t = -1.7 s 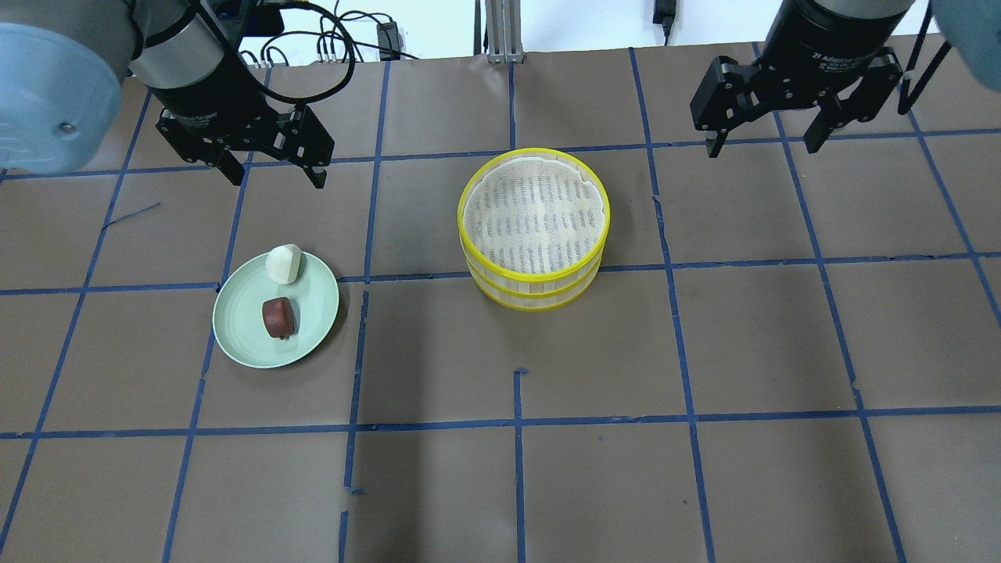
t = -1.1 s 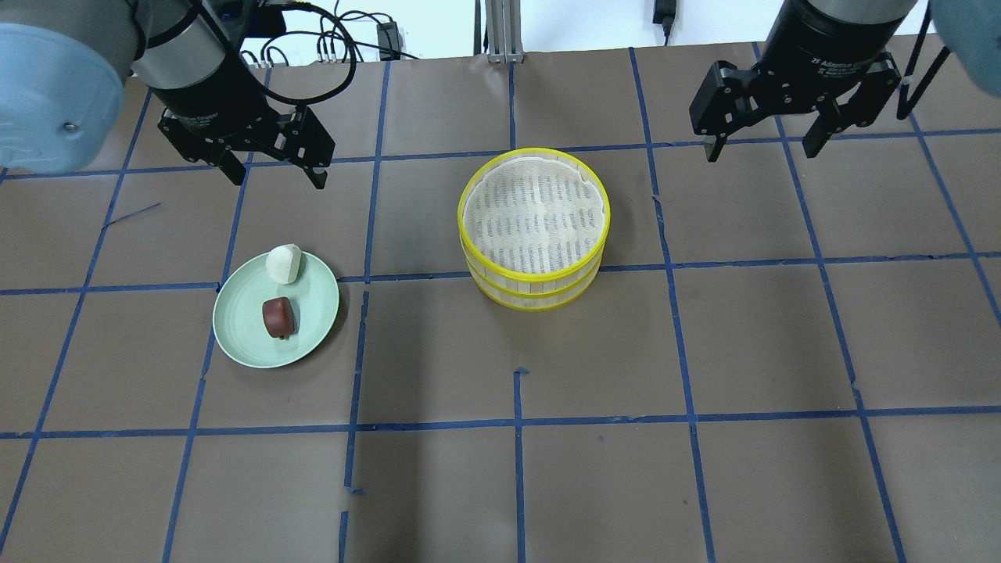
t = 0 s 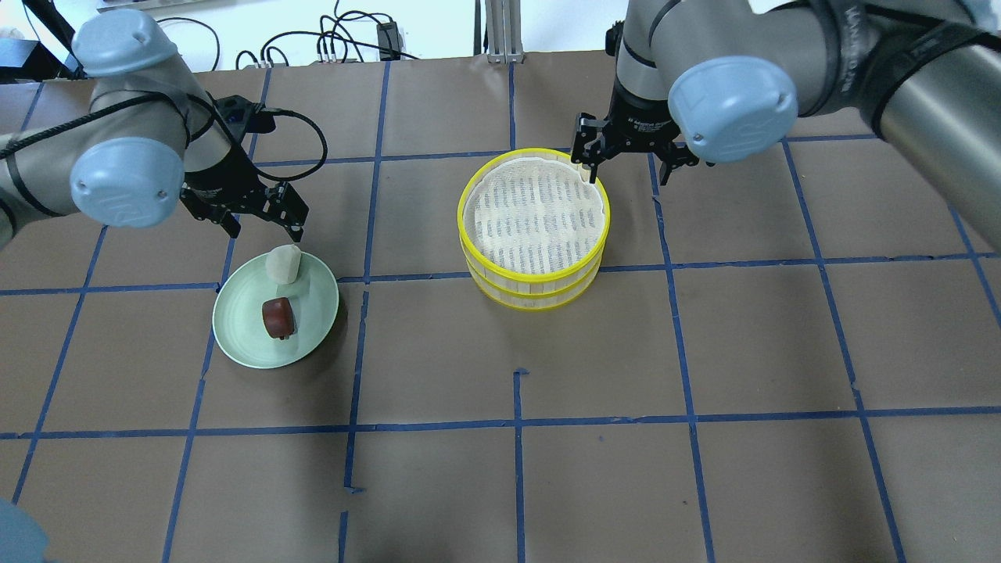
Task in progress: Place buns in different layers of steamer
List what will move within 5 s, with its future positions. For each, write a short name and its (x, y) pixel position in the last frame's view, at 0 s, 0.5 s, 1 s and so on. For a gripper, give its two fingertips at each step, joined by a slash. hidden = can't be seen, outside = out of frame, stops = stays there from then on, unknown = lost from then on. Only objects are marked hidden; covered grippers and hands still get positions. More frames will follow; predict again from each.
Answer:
white bun: (283, 263) (283, 263) (282, 262) (280, 255) (281, 231) (341, 206) (453, 216) (521, 225) hidden hidden hidden
yellow-rimmed steamer layer: (533, 219) (533, 219) (534, 219) (540, 215) (568, 200) (688, 191) (717, 194) (696, 200) (629, 211) (562, 222) (548, 221)
robot's left gripper: (241, 234)/(298, 237) (258, 243)/(310, 247) (265, 246)/(309, 249) (283, 241)/(290, 242) (285, 215)/(291, 216) (335, 186)/(342, 186) (476, 187)/(481, 185) (500, 207)/(529, 189) (394, 174)/(449, 163) (294, 242)/(351, 242) (242, 288)/(297, 288)
robot's right gripper: (595, 176)/(661, 178) (582, 208)/(638, 211) (590, 217)/(623, 219) (606, 219)/(612, 219) (644, 204)/(650, 204) (767, 189)/(773, 189) (799, 193)/(806, 193) (800, 193)/(807, 193) (766, 204)/(773, 204) (644, 225)/(650, 226) (610, 224)/(616, 224)

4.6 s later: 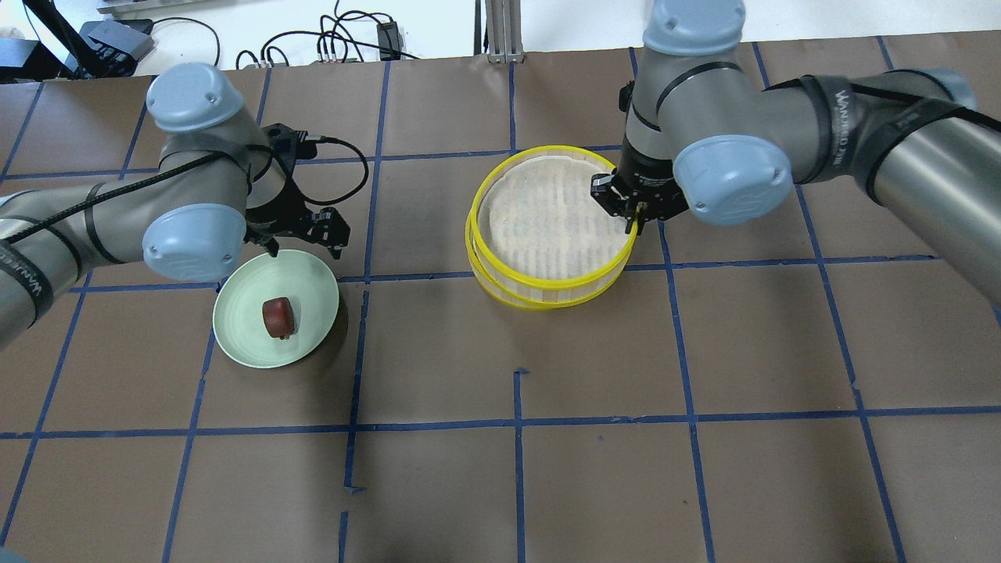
brown bun: (278, 317) (276, 313) (273, 308) (271, 295) (271, 236) (272, 177) (278, 181) (283, 194) stops
yellow-rimmed steamer layer: (552, 224) (548, 221) (543, 218) stops
robot's left gripper: (281, 252)/(338, 253) (243, 291)/(297, 291) (256, 306)/(298, 306) (266, 286)/(275, 286) (239, 194)/(246, 195) (273, 158)/(278, 159) (284, 175)/(289, 175) (287, 182)/(292, 182) stops
robot's right gripper: (631, 227)/(637, 228) (612, 223)/(617, 223) (612, 224)/(618, 225) (610, 218)/(615, 218) (608, 217)/(614, 217) (602, 221)/(608, 221) (604, 222)/(610, 222) (605, 221)/(612, 221) (606, 219)/(613, 219) (606, 216)/(614, 216) (600, 212)/(621, 214)

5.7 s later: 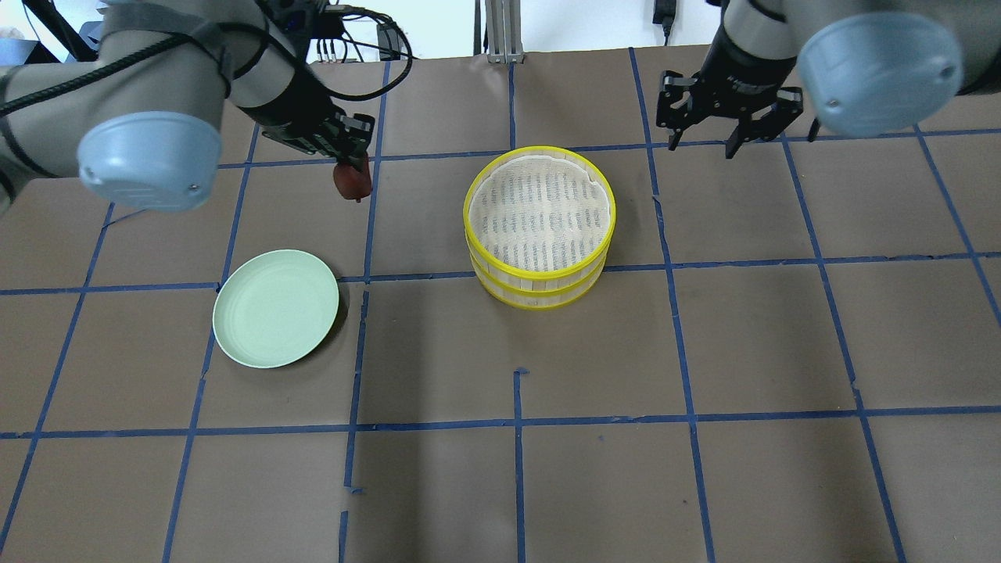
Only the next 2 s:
brown bun: (352, 178) (455, 178) (527, 202) (520, 198) (519, 197)
robot's left gripper: (356, 163)/(362, 163) (484, 153)/(490, 153) (518, 166)/(543, 160) (480, 153)/(541, 145) (337, 140)/(400, 145)
robot's right gripper: (674, 144)/(725, 152) (726, 139)/(804, 139) (709, 145)/(796, 141) (711, 144)/(798, 141) (715, 150)/(804, 149)

